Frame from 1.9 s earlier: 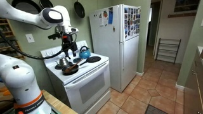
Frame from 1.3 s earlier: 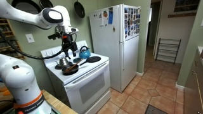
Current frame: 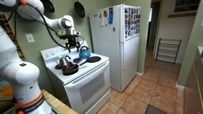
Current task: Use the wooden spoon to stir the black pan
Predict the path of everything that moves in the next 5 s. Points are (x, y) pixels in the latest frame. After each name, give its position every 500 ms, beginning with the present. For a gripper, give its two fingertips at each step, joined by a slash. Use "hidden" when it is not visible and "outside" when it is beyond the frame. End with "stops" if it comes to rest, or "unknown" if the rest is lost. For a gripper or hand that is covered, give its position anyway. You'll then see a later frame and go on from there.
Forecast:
gripper: (78, 52)/(71, 53) (81, 53)/(74, 53) (81, 53)/(74, 53) (82, 52)/(75, 52) (81, 54)/(74, 54) (80, 58)/(74, 57) (80, 59)/(75, 58) (80, 60)/(75, 59) (80, 62)/(75, 61) (79, 63)/(76, 63) (77, 63)/(77, 63)

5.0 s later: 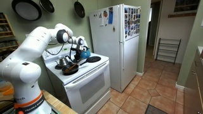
wooden spoon: (73, 66) (73, 66) (73, 66) (73, 66) (73, 66) (73, 65) (71, 64) (73, 63) (76, 64) (78, 64) (79, 64)
gripper: (77, 63)/(77, 63) (78, 64)/(76, 63) (80, 64)/(75, 62) (80, 64)/(76, 63) (78, 64)/(77, 63) (78, 63)/(77, 63) (77, 61)/(76, 61) (78, 60)/(77, 60) (80, 61)/(80, 61) (81, 62)/(81, 62) (83, 62)/(83, 62)

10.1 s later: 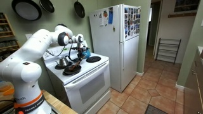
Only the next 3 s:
gripper: (81, 61)/(80, 61) (81, 61)/(80, 61) (81, 62)/(80, 62) (81, 63)/(80, 63) (82, 62)/(79, 62) (80, 58)/(75, 58) (78, 54)/(72, 55)

